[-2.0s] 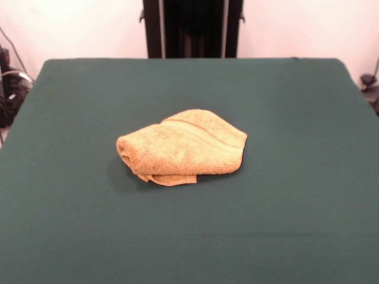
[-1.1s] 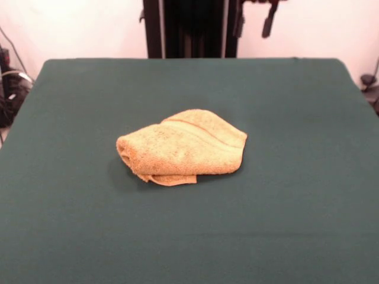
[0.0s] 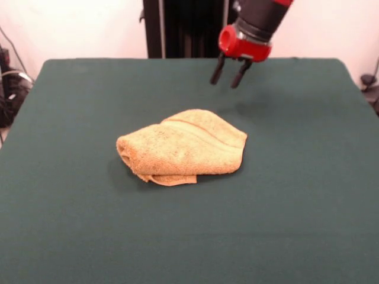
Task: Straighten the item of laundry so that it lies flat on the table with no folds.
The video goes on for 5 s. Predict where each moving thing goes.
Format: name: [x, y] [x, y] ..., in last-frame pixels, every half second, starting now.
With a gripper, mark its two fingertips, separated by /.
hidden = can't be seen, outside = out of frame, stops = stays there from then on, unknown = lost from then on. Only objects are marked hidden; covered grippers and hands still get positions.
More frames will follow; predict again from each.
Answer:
gripper: [232, 88]/[217, 85] [209, 95]/[196, 91] [199, 105]/[187, 99] [205, 124]/[194, 118] [211, 134]/[200, 127] [205, 140]/[190, 132] [215, 148]/[199, 141] [245, 157]/[230, 151] [258, 162]/[245, 156] [257, 167]/[245, 159] [250, 166]/[239, 158]

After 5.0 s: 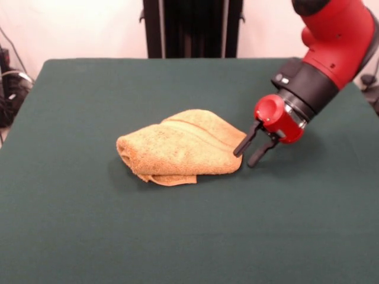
orange towel: [182, 148] [182, 148] [182, 148] [181, 147] [180, 146] [178, 145] [176, 145] [164, 145] [149, 141] [152, 134] [176, 122]
gripper: [250, 166]/[239, 158] [243, 163]/[233, 155] [235, 162]/[224, 154] [232, 162]/[221, 154] [228, 159]/[216, 151] [219, 155]/[207, 146] [208, 152]/[208, 152] [193, 154]/[193, 154] [178, 148]/[178, 148] [184, 133]/[184, 133] [227, 106]/[227, 106]

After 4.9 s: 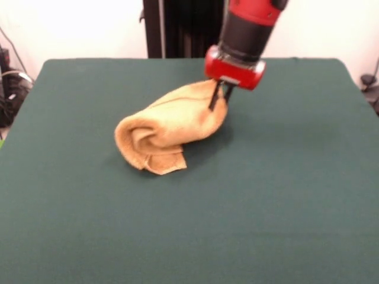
orange towel: [171, 125] [197, 112] [212, 102] [224, 92] [238, 83] [249, 77] [260, 74] [265, 75] [267, 87] [278, 106] [287, 114]
gripper: [216, 114]/[216, 114] [253, 76]/[253, 76] [253, 61]/[253, 61] [259, 46]/[259, 46] [262, 33]/[262, 33] [262, 24]/[262, 24] [268, 18]/[268, 18] [278, 15]/[278, 15] [272, 22]/[272, 22] [270, 46]/[270, 46] [292, 55]/[292, 55]

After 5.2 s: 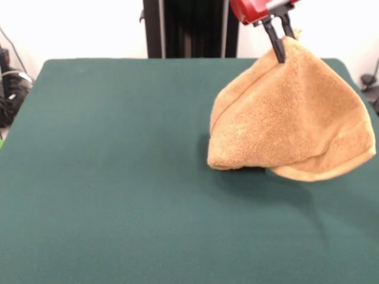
orange towel: [290, 115] [305, 93] [316, 74] [320, 68] [317, 71] [305, 68] [292, 60] [279, 56] [243, 79] [230, 88] [213, 101]
gripper: [296, 57]/[296, 57] [314, 31]/[314, 31] outside outside outside outside outside outside outside [197, 15]/[197, 15] [175, 37]/[175, 38]

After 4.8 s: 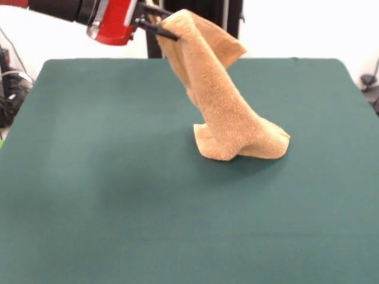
orange towel: [220, 93] [201, 112] [187, 158] [184, 167] stops
gripper: [182, 29]/[182, 29] [169, 36]/[159, 63] [159, 39]/[149, 67] [161, 44]/[151, 71] [168, 82]/[153, 103] [166, 146]/[144, 163] [167, 176]/[144, 190] [166, 174]/[143, 187] [129, 153]/[103, 164] [91, 137]/[63, 146] [76, 135]/[50, 143]

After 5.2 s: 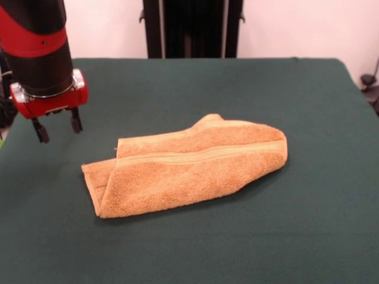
gripper: [80, 133]/[56, 140] [94, 127]/[71, 134] [113, 125]/[92, 132] [125, 150]/[103, 157] [126, 158]/[105, 166] [126, 159]/[104, 166] [126, 158]/[105, 165] [125, 160]/[104, 167] [124, 161]/[103, 168] stops

